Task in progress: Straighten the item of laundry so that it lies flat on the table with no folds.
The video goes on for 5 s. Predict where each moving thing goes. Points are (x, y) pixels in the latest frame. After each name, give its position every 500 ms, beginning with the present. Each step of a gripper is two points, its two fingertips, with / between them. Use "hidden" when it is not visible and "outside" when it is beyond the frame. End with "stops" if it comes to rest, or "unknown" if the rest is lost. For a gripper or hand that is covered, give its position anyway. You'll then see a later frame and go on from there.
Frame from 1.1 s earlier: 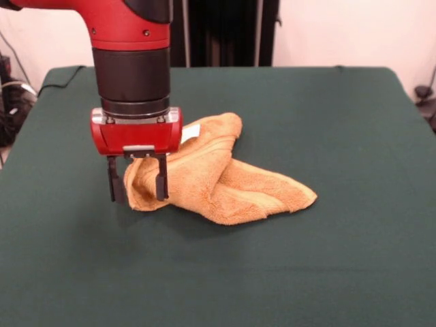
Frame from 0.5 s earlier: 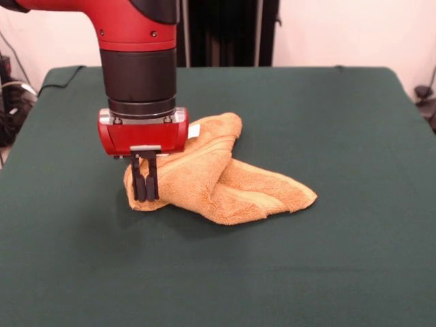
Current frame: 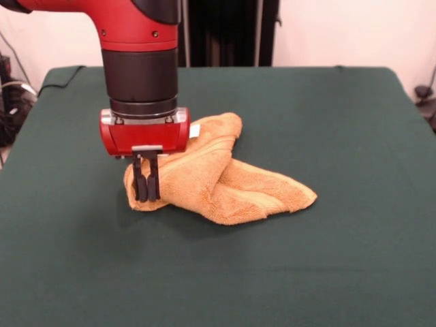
gripper: (154, 201)/(154, 201) (172, 199)/(141, 201) (174, 198)/(143, 200) (173, 197)/(142, 199) (157, 196)/(126, 197) (135, 194)/(104, 194) (132, 196)/(102, 196) (154, 201)/(127, 202) (158, 202)/(131, 203) (148, 203)/(144, 204) (147, 204)/(147, 204)

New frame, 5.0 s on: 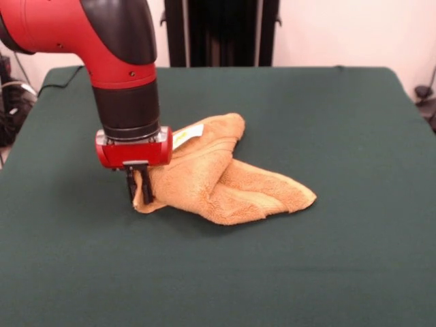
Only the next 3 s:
orange towel: (213, 174) (214, 174) (216, 173) (218, 171) (220, 170) stops
gripper: (147, 204)/(147, 204) (148, 203)/(148, 203) (152, 197)/(152, 197) (161, 182)/(161, 182) (169, 175)/(169, 175) (168, 174)/(168, 174) (170, 169)/(170, 169)

